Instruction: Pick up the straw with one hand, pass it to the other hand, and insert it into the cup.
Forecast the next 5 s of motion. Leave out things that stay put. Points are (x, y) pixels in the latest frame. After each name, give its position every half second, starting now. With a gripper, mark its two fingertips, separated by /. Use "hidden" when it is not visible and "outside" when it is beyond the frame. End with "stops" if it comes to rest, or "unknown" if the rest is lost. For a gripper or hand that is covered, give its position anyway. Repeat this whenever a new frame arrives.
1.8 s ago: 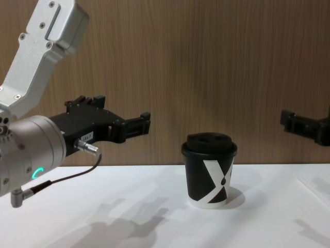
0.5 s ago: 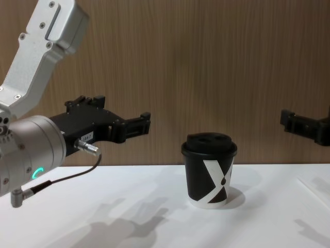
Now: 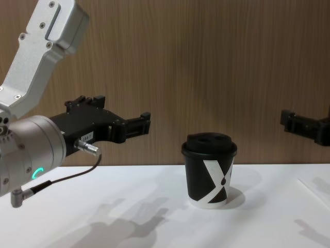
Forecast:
right gripper: (285, 117)/(329, 110) (292, 123)/(329, 115) (314, 151)/(329, 139) (325, 180)/(329, 165) (326, 197)/(329, 181) (325, 207)/(329, 189) (324, 211)/(329, 193) (323, 218)/(329, 199) (322, 222)/(329, 203) (323, 223)/(329, 204) (328, 222)/(329, 210)

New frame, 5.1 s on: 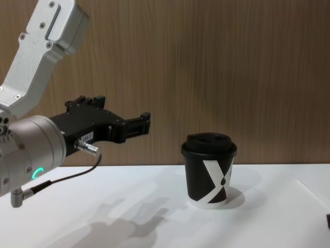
white straw: (317, 195) (308, 203) (308, 200) (306, 167) (304, 134) (292, 109) (277, 99) (266, 92) (260, 88) (257, 86) (257, 86)
left gripper: (146, 118)/(101, 101) (146, 118)/(101, 101) (146, 118)/(101, 101) (146, 118)/(101, 101) (146, 118)/(101, 101) (146, 118)/(101, 101) (146, 118)/(101, 101) (146, 118)/(101, 101) (146, 118)/(101, 101) (146, 118)/(101, 101) (154, 117)/(109, 103)
right gripper: (329, 222)/(329, 211) outside outside outside outside outside (323, 116)/(325, 112) (318, 113)/(319, 109) (311, 109)/(313, 105) (309, 109)/(310, 105) (308, 109)/(309, 104)

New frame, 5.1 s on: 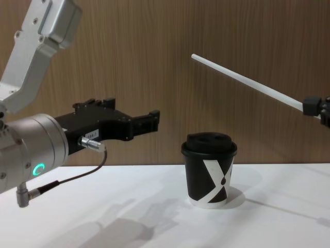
left gripper: (156, 116)/(111, 103) (177, 105)/(134, 101) (196, 77)/(158, 89) (210, 58)/(176, 83) (220, 58)/(189, 89) (235, 61)/(206, 95) (246, 57)/(217, 93) (251, 52)/(223, 88) (251, 52)/(228, 83) (245, 60)/(234, 74) (240, 66)/(238, 68)

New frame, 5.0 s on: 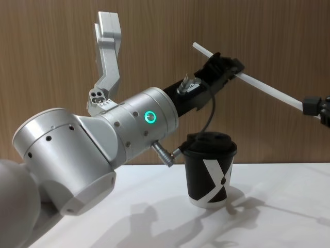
white straw: (258, 84) (258, 89) (258, 89) (251, 86) (247, 69) (244, 50) (234, 49) (223, 51) (216, 56) (213, 61) (212, 65)
left gripper: (240, 66)/(238, 68) (239, 66)/(238, 69) (239, 66)/(238, 69) (237, 64)/(235, 67) (234, 40)/(232, 42) (232, 11)/(230, 13) (227, 5)/(225, 7) (221, 9)/(218, 10) (217, 20)/(215, 20) (216, 31)/(213, 32) (215, 41)/(212, 41)
right gripper: (308, 109)/(309, 104) (304, 111)/(309, 101) (295, 118)/(311, 94) (293, 124)/(317, 89) stops

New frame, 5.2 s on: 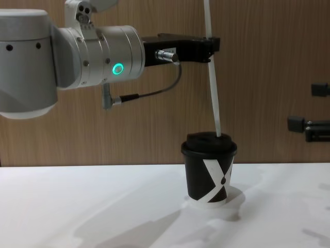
white straw: (212, 67) (213, 80) (213, 97) (215, 117) (218, 132) stops
left gripper: (215, 44)/(212, 44) (216, 57)/(213, 56) (216, 72)/(213, 71) (219, 84)/(209, 83) (228, 91)/(202, 86) (232, 94)/(195, 86) (224, 91)/(185, 83) (218, 76)/(176, 70) (217, 61)/(175, 56) (219, 49)/(176, 46) (220, 37)/(177, 36)
right gripper: (293, 124)/(317, 89) (293, 124)/(317, 89) (293, 124)/(317, 89) (293, 124)/(317, 89) (293, 124)/(317, 89) (293, 110)/(318, 78) (293, 56)/(324, 33) (291, 13)/(325, 4) (291, 1)/(326, 0) (294, 0)/(328, 0) (297, 0)/(329, 0)

